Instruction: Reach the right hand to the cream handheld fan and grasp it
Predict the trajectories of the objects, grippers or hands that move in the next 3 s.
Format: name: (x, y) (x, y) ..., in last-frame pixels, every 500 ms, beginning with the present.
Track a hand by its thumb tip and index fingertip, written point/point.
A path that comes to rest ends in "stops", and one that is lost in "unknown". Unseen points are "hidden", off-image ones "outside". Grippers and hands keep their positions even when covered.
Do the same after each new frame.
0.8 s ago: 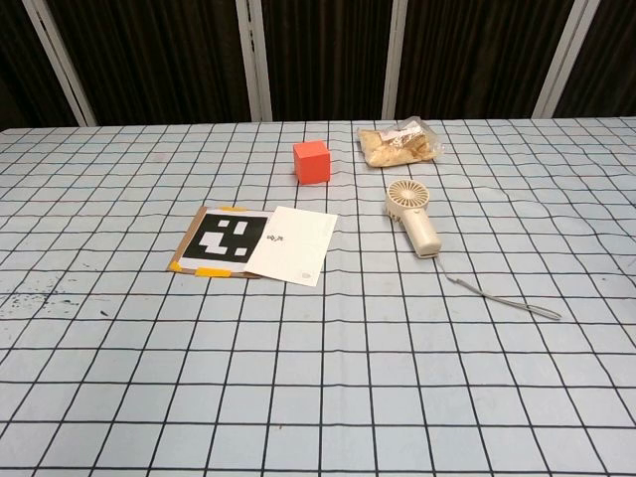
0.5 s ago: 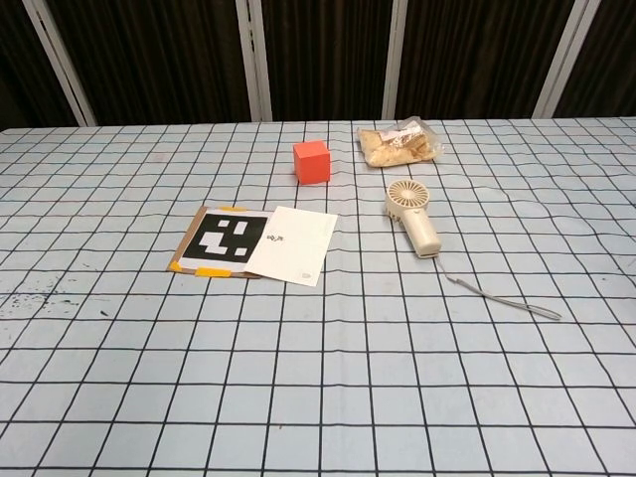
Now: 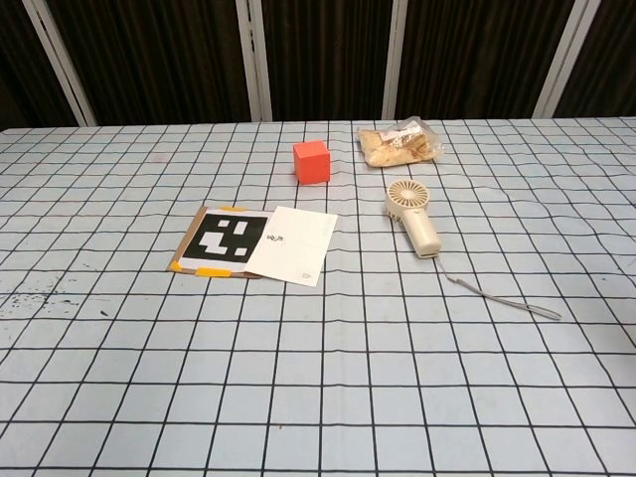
right robot hand: outside (511, 217)/(456, 173) (449, 242)/(407, 210) (449, 240)/(410, 208) (451, 240)/(414, 208) (455, 247)/(416, 210) (453, 251)/(413, 215)

